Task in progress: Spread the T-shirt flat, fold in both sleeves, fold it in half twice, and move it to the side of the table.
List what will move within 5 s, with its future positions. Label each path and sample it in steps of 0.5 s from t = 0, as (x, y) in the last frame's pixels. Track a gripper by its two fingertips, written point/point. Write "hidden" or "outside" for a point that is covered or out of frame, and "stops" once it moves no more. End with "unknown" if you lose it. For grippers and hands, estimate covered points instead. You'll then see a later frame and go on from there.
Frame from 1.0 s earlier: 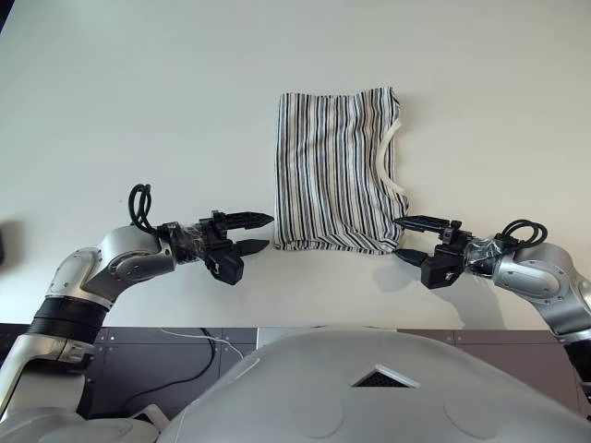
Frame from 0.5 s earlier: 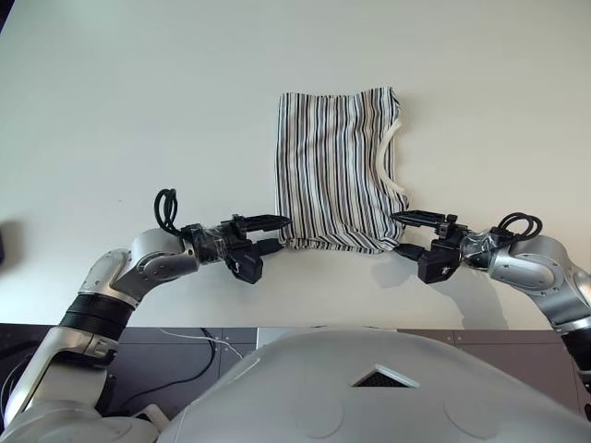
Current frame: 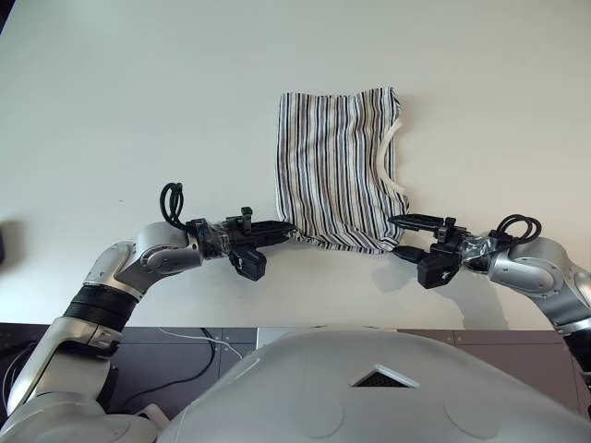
striped T-shirt: (340, 171) (340, 172) (340, 172) (338, 175) (337, 180) (336, 184) (337, 184) (339, 184) (338, 182) (343, 185) (384, 173)
left gripper: (295, 227)/(293, 234) (295, 227)/(293, 234) (295, 227)/(293, 234) (293, 228)/(291, 236) (290, 228)/(288, 237) (288, 223)/(287, 232) (289, 195)/(288, 202) (290, 167)/(289, 172) (263, 130)/(272, 140) (279, 147)/(281, 163) (311, 127)/(317, 142)
right gripper: (387, 219)/(391, 250) (392, 210)/(393, 234) (383, 227)/(387, 252) (390, 228)/(395, 249) (402, 225)/(405, 240) (407, 216)/(410, 226) (390, 181)/(391, 189) (372, 146)/(372, 151) (379, 101)/(373, 119) (340, 154)/(338, 171) (356, 164)/(355, 179)

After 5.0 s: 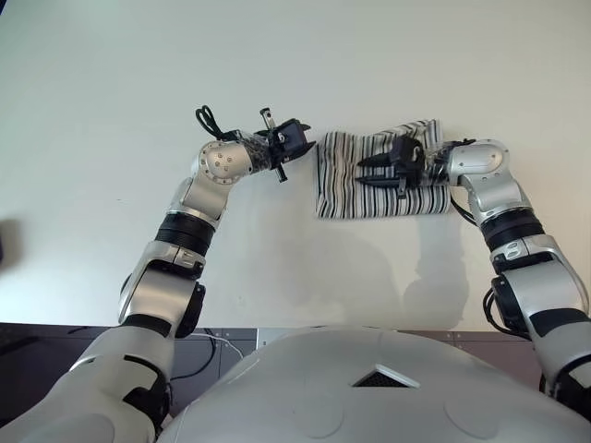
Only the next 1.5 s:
striped T-shirt: (384, 173) (535, 146) (567, 153) (567, 153)
left gripper: (311, 127)/(317, 142) (292, 76)/(303, 90) (263, 82)/(278, 90) (240, 81)/(258, 84)
right gripper: (356, 164)/(355, 179) (527, 110)/(526, 133) (527, 84)/(515, 98) (442, 81)/(423, 87)

